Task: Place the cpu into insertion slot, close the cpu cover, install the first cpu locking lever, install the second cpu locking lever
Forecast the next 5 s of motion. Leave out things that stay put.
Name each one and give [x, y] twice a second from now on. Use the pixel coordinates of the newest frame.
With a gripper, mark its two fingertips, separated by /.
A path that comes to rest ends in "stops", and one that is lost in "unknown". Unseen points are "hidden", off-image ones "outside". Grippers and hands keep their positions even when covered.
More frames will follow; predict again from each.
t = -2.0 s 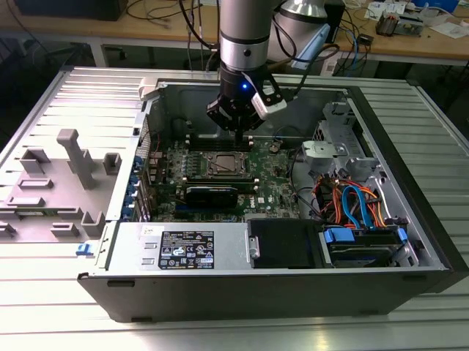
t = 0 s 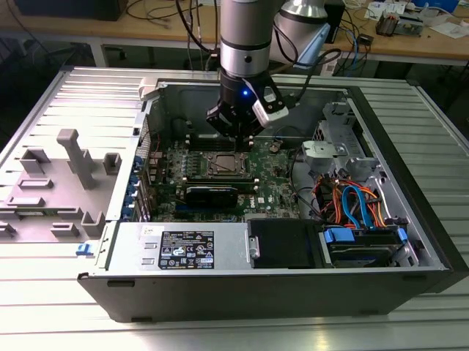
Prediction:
gripper: [239, 149]/[238, 149] [239, 147]/[239, 147] [239, 145]/[239, 145] [239, 146]/[239, 146] [240, 149]/[239, 149] [240, 150]/[239, 150] [240, 150]/[239, 150] [240, 150]/[239, 150] [237, 151]/[237, 151] [233, 153]/[233, 153] [233, 157]/[233, 157]

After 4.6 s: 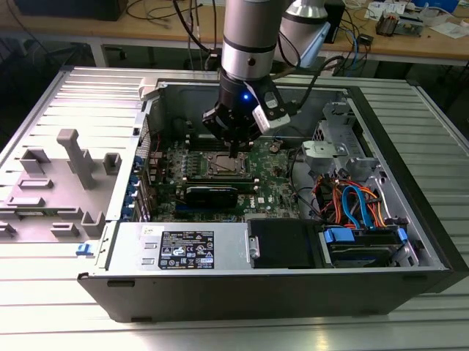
gripper: [233, 153]/[233, 153] [233, 158]/[233, 158] [233, 158]/[233, 158] [232, 161]/[232, 161] [231, 163]/[230, 163] [227, 165]/[227, 165] [220, 167]/[220, 167] [216, 169]/[215, 169] [213, 171]/[212, 171] stops

